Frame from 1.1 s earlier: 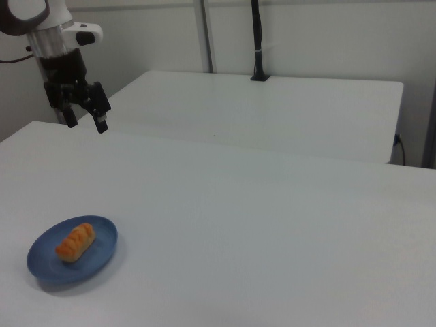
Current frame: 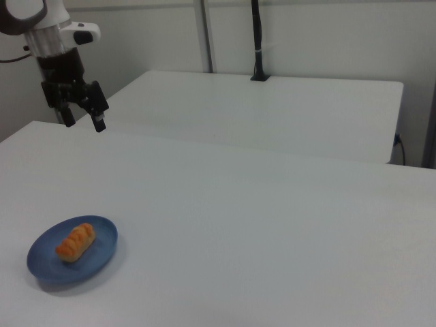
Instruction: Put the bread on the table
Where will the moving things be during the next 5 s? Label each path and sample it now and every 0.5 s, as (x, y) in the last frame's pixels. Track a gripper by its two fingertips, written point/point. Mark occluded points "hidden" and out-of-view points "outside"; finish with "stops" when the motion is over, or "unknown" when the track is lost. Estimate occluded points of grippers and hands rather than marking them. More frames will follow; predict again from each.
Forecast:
golden bread roll: (76, 243) (76, 243) (76, 243) (76, 243) (76, 243) (77, 243) (78, 243) (75, 237) (88, 234) (134, 241) (181, 257)
gripper: (102, 129)/(74, 125) (80, 127)/(51, 124) (74, 152)/(45, 148) (74, 198)/(48, 192) (76, 233)/(52, 224) (86, 248)/(62, 240) (84, 253)/(67, 248) (80, 251)/(70, 248) (80, 236)/(69, 234) (132, 243)/(120, 240) (193, 266)/(179, 262)

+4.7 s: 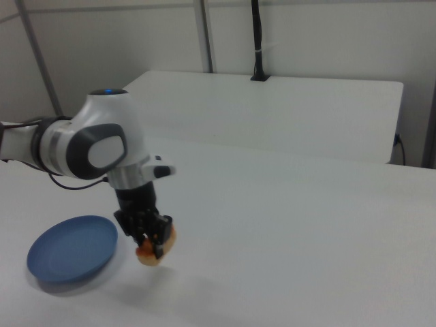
golden bread roll: (156, 244) (203, 269) (250, 294) (291, 317) (296, 320) stops
gripper: (160, 255)/(146, 251) (221, 279)/(205, 274) (270, 305)/(253, 299) outside outside/(274, 326) outside/(274, 320) (297, 293)/(256, 281) (235, 215)/(201, 206) (171, 169)/(141, 162) (132, 148)/(101, 142) (121, 139)/(89, 133)

